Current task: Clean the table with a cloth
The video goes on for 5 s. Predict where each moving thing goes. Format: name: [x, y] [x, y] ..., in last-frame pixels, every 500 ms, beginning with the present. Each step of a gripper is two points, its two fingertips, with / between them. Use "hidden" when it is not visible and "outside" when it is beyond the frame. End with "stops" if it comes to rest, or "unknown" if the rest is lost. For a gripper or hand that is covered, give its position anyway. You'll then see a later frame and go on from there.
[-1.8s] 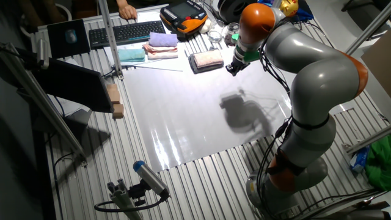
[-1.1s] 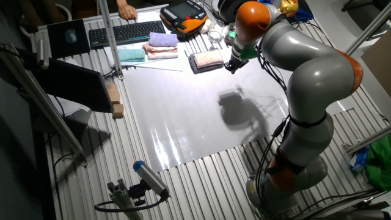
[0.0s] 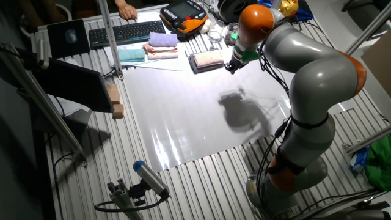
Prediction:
gripper: [231, 73]/[231, 73] [231, 73]/[231, 73] [229, 71]/[229, 71] [226, 68]/[226, 68] [223, 65]/[223, 65] [221, 61]/[221, 61] stops

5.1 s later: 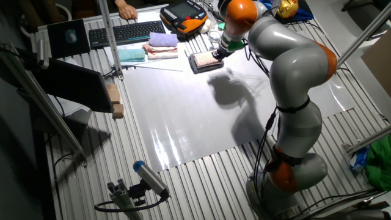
gripper: [218, 61]/[218, 61] [214, 61]/[214, 61] [211, 58]/[211, 58] [209, 58]/[209, 58] [209, 57]/[209, 57] [209, 57]/[209, 57] [209, 57]/[209, 57] [209, 57]/[209, 57] [209, 57]/[209, 57] [208, 58]/[210, 58] [205, 58]/[212, 56]

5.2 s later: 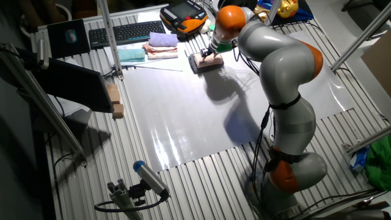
gripper: [204, 58]/[213, 56] [201, 58]/[215, 55] [201, 58]/[215, 55] [201, 58]/[214, 56] [200, 60]/[213, 57] [199, 62]/[212, 59] [199, 63]/[212, 60] [199, 63]/[210, 61] [199, 63]/[210, 61] [201, 63]/[208, 61] [203, 63]/[206, 62]

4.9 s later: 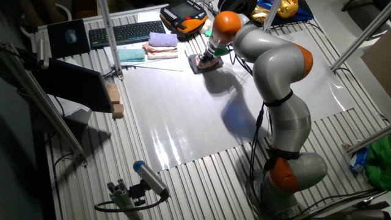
pink folded cloth: [207, 61] [207, 60] [206, 60] [207, 58] [208, 56] [212, 57] [214, 60] [214, 63] stops
gripper: [203, 63]/[206, 62] [203, 62]/[206, 62] [203, 61]/[206, 60] [204, 59]/[206, 58] [205, 56]/[207, 56] [208, 56]/[211, 56] [211, 62]/[214, 61] [212, 63]/[214, 62] stops

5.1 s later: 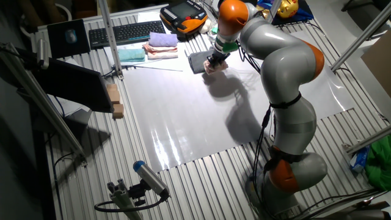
pink folded cloth: [216, 66] [217, 68] [217, 71] [217, 72] [217, 72] [217, 75] [218, 79] [218, 80] [217, 81] [215, 82] [213, 82]
gripper: [213, 66]/[215, 65] [214, 69]/[217, 68] [214, 72]/[216, 71] [214, 72]/[217, 71] [214, 73]/[217, 72] [214, 73]/[216, 72] [215, 78]/[218, 77] [215, 79]/[217, 78] [214, 79]/[216, 79] [212, 81]/[215, 80] [210, 82]/[213, 82]

